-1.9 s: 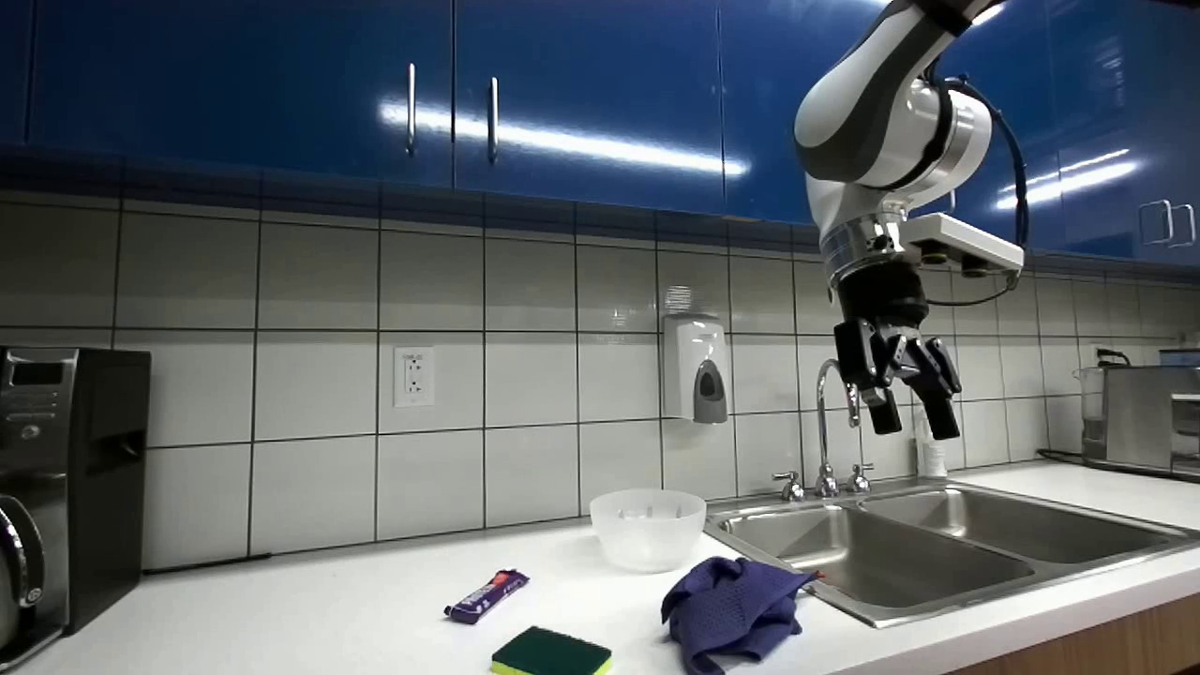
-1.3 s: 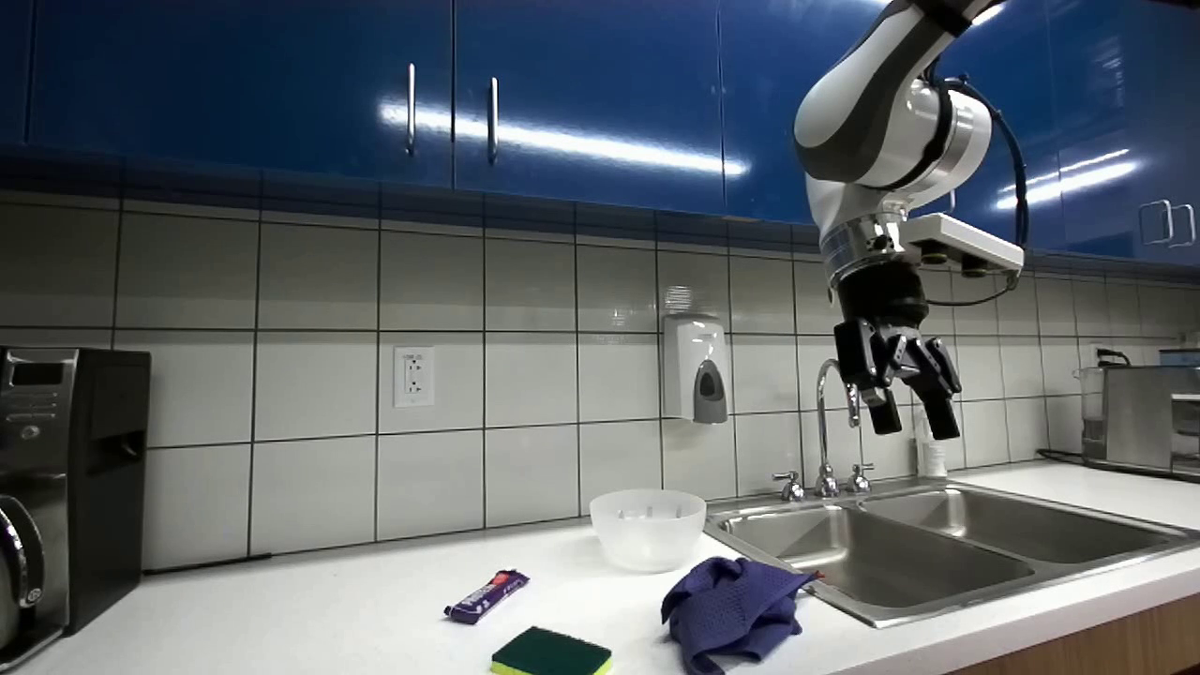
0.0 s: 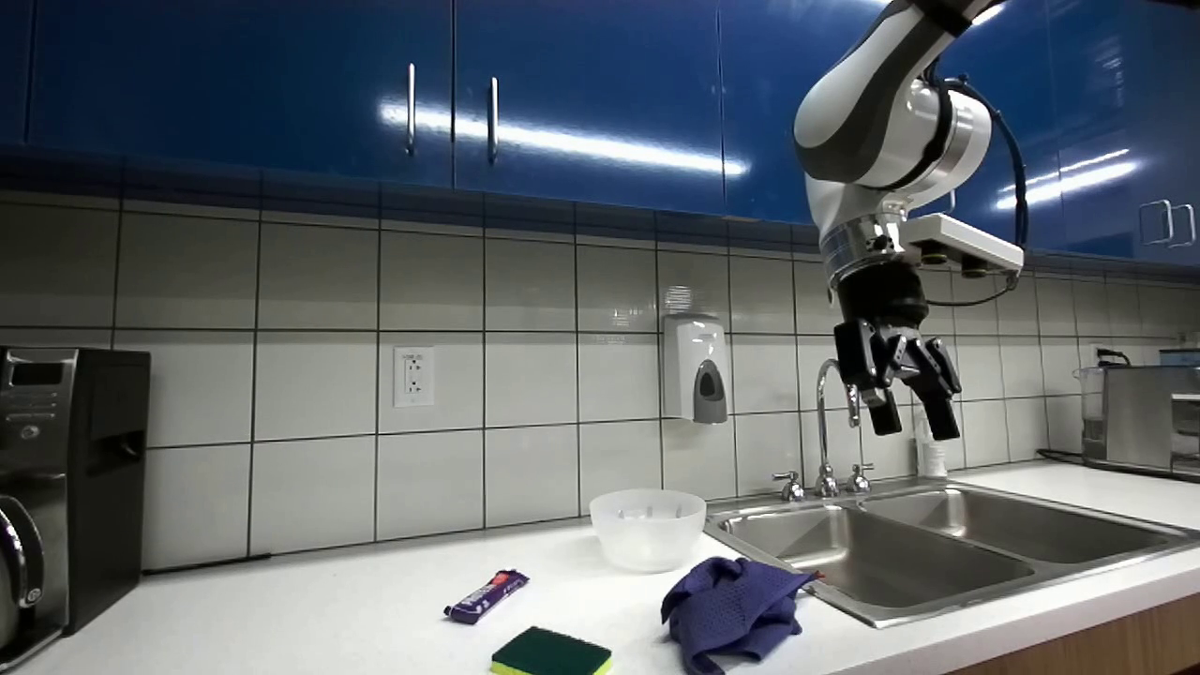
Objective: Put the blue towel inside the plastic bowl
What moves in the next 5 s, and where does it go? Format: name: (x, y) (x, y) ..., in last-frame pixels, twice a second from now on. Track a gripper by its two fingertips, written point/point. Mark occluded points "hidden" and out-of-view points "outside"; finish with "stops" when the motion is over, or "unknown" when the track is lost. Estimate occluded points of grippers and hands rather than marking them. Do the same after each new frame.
gripper: (943, 440)/(895, 435) (924, 483)/(870, 482) (896, 533)/(832, 549) (870, 552)/(804, 575) (833, 543)/(764, 564) (804, 540)/(730, 553) (784, 542)/(708, 548) (780, 553)/(705, 556) (773, 562)/(700, 560) (768, 580)/(697, 577) (771, 604)/(699, 599)

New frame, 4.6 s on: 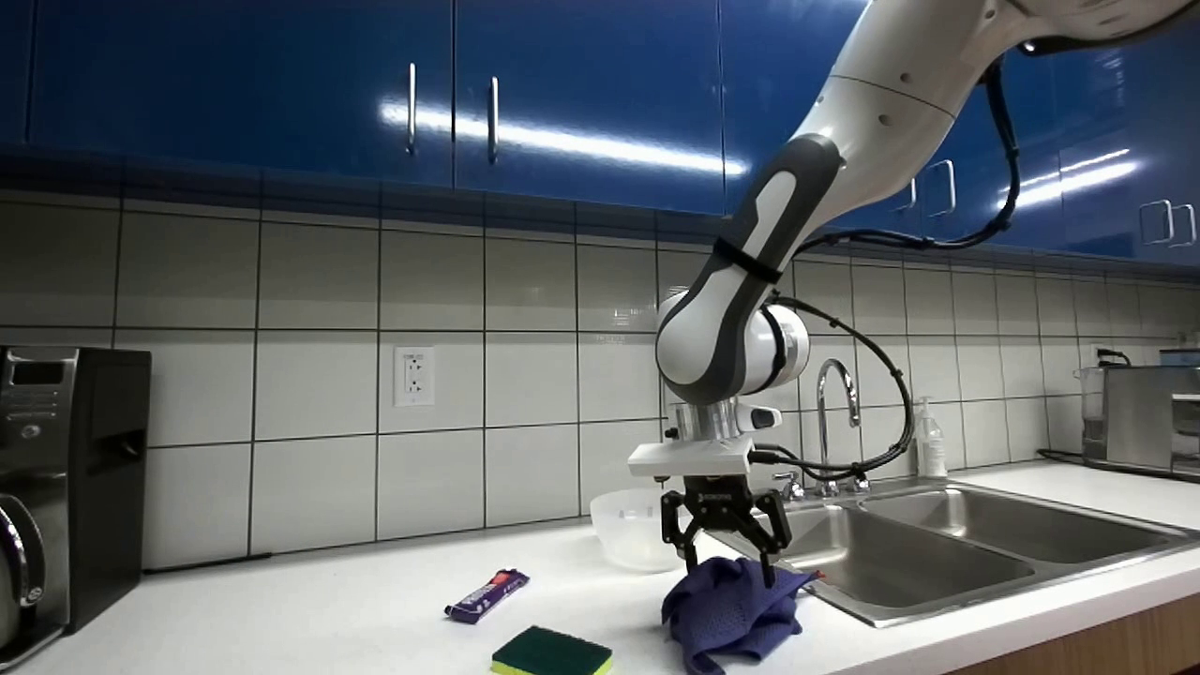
blue towel: (735, 607) (735, 611) (737, 611) (740, 613) (742, 613) (749, 615) (755, 599) (764, 570) (756, 546) (743, 489) (750, 467)
gripper: (768, 585)/(697, 581) (770, 605)/(698, 601) (771, 609)/(699, 604) (765, 608)/(701, 602) (741, 609)/(719, 607) (742, 613)/(735, 612) (746, 575)/(739, 574) (747, 531)/(740, 530) (746, 505)/(739, 504) (741, 460)/(735, 459) (754, 430)/(748, 429)

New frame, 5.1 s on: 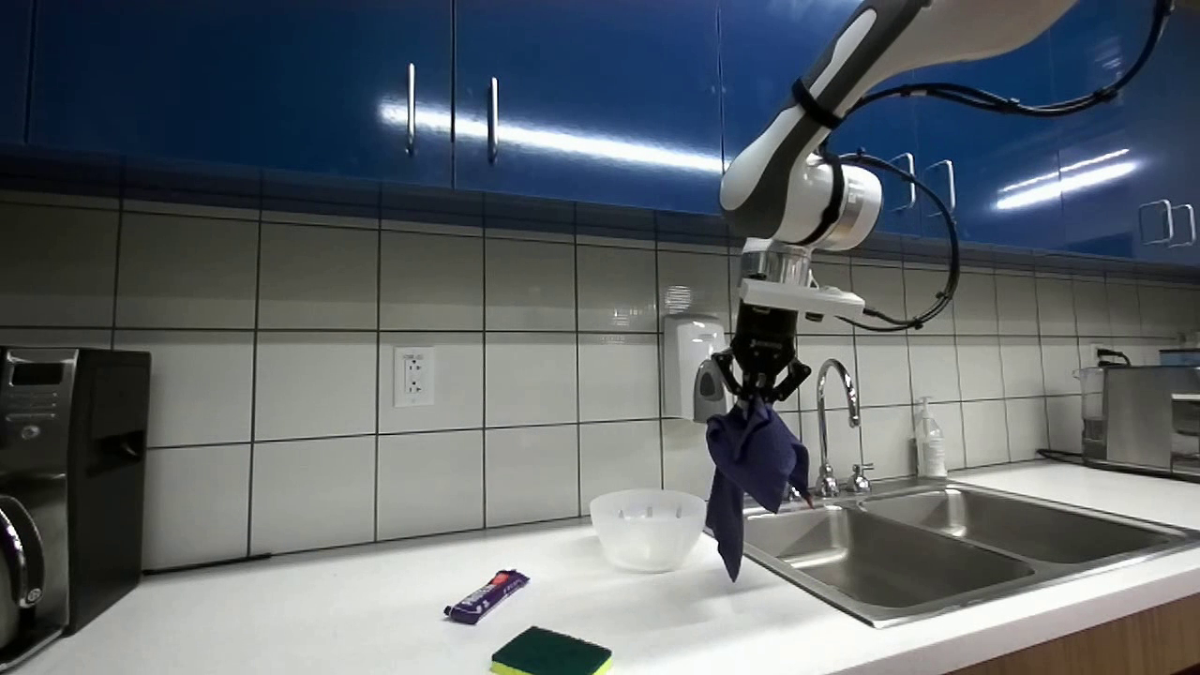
blue towel: (752, 465) (738, 477) (716, 479) (693, 481) (671, 484) (662, 496) (658, 506) (655, 516) (653, 529) stops
gripper: (755, 431)/(749, 430) (742, 444)/(736, 443) (721, 437)/(716, 436) (694, 418)/(689, 416) (670, 440)/(665, 438) (654, 460)/(649, 458) (645, 480)/(641, 478) (639, 501)/(634, 499) (657, 505)/(627, 495) (673, 494)/(626, 478) (678, 478)/(631, 464)

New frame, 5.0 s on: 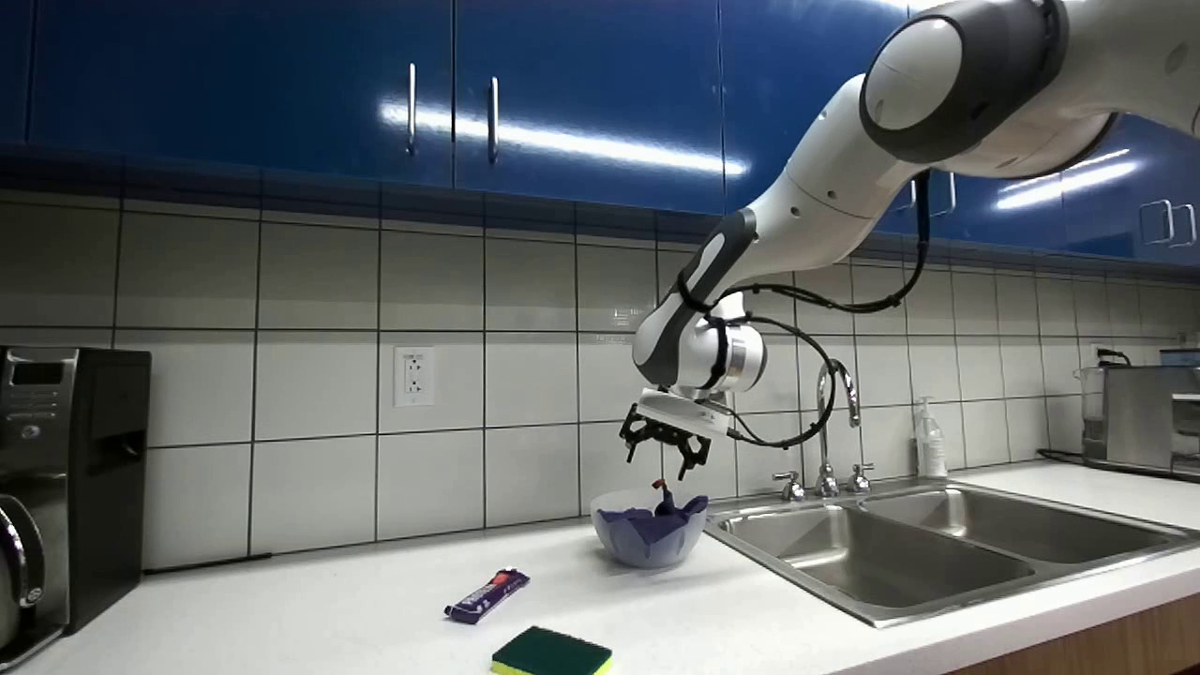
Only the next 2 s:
gripper: (678, 478)/(631, 464) (705, 464)/(655, 451) (738, 463)/(684, 451) (779, 457)/(719, 446) (824, 465)/(755, 453)

